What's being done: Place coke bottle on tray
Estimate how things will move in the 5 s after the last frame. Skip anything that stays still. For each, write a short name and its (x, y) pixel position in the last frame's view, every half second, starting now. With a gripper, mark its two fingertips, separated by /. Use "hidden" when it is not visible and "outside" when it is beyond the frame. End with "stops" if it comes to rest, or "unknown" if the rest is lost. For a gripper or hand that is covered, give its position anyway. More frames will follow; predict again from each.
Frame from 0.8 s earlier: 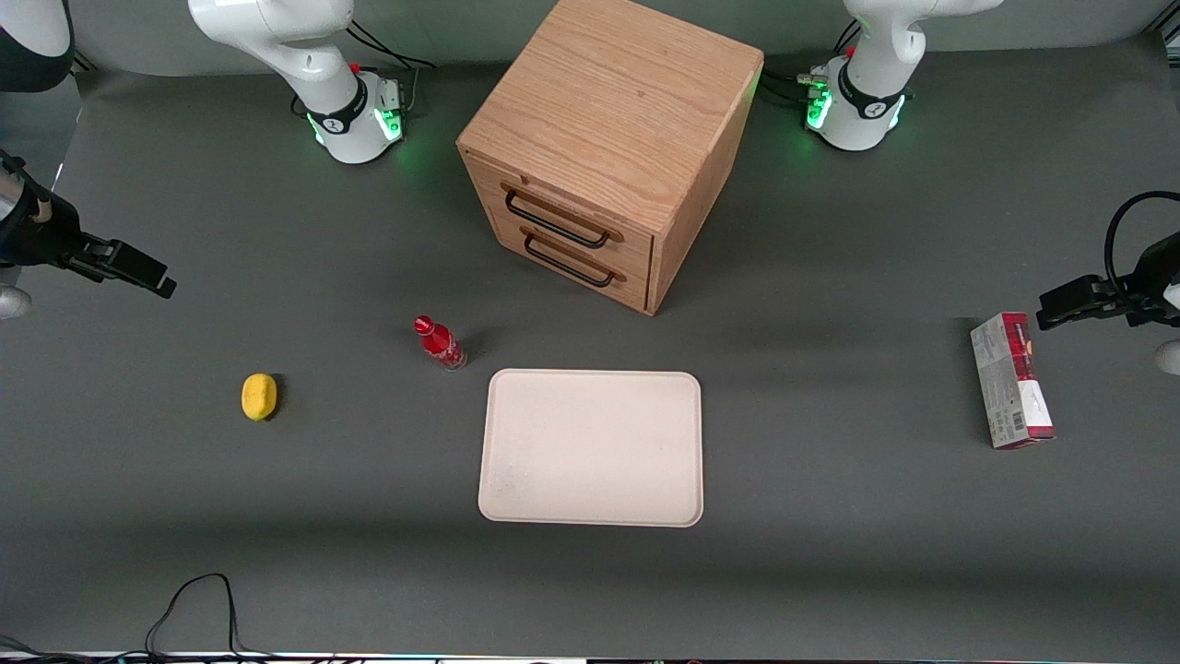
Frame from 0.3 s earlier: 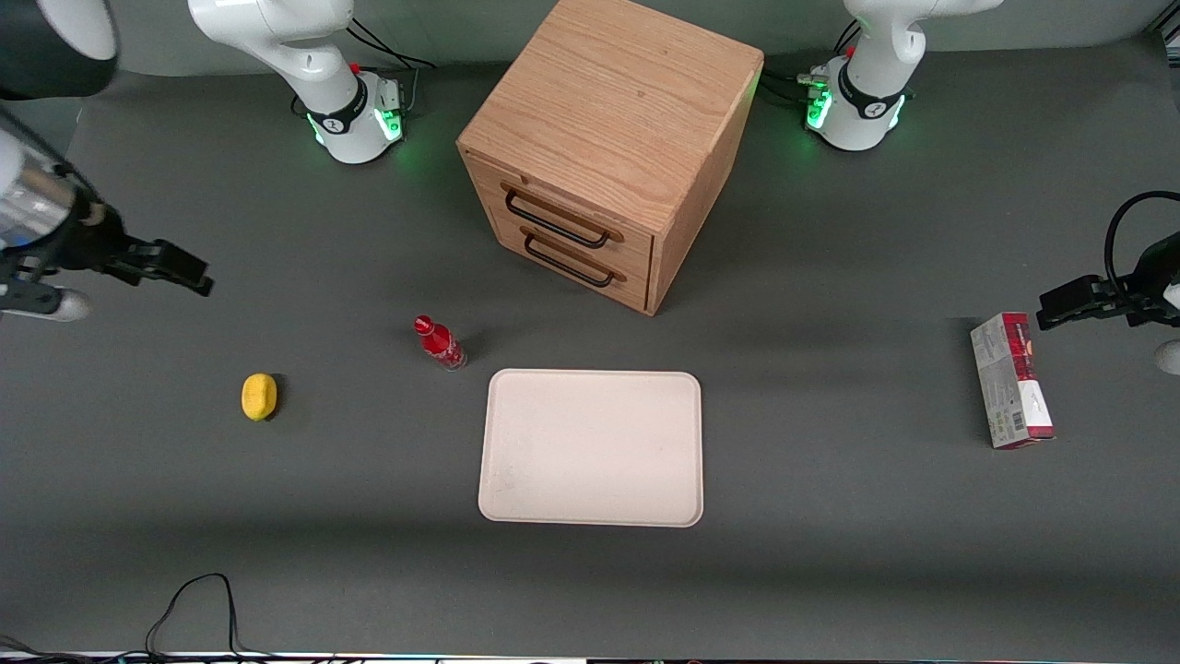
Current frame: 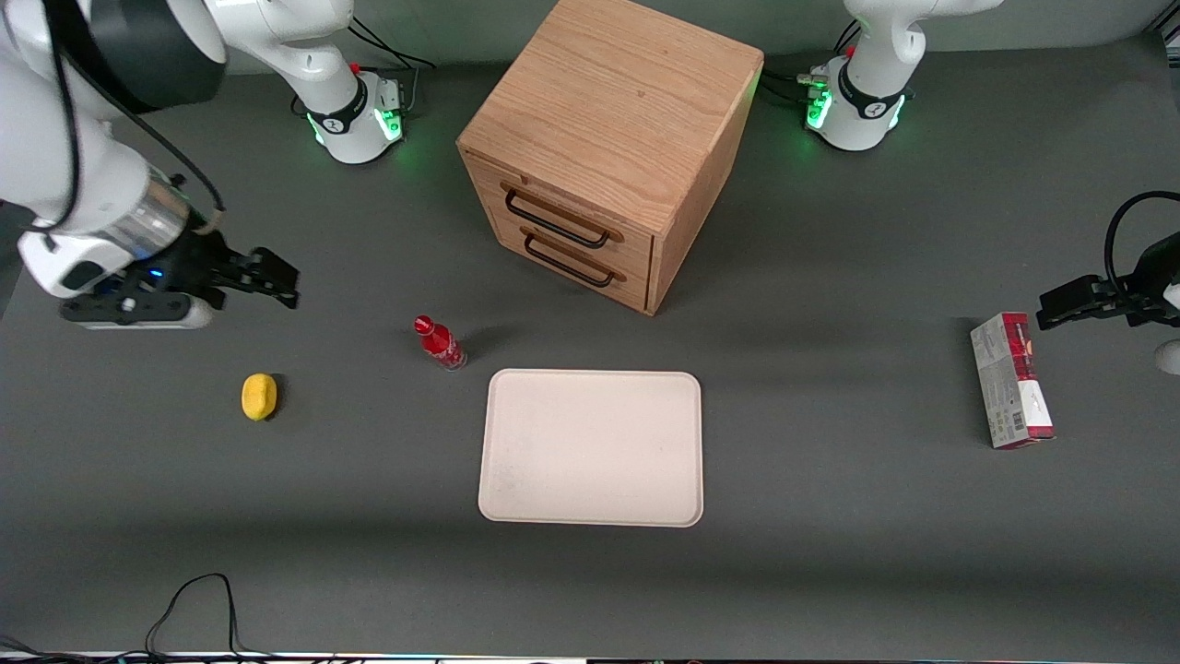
red coke bottle: (439, 341) (439, 341) (439, 341) (439, 341) (436, 349) (411, 376) (440, 413) (473, 451) (493, 475) (498, 484) (500, 487)
gripper: (226, 303)/(293, 303) (367, 351)/(425, 348) (409, 342)/(462, 338) (408, 336)/(456, 332) (417, 332)/(437, 331) (386, 357)/(408, 357) (348, 365)/(372, 366) (437, 431)/(459, 433) (477, 461)/(498, 462) (473, 472)/(501, 474) (443, 470)/(502, 473)

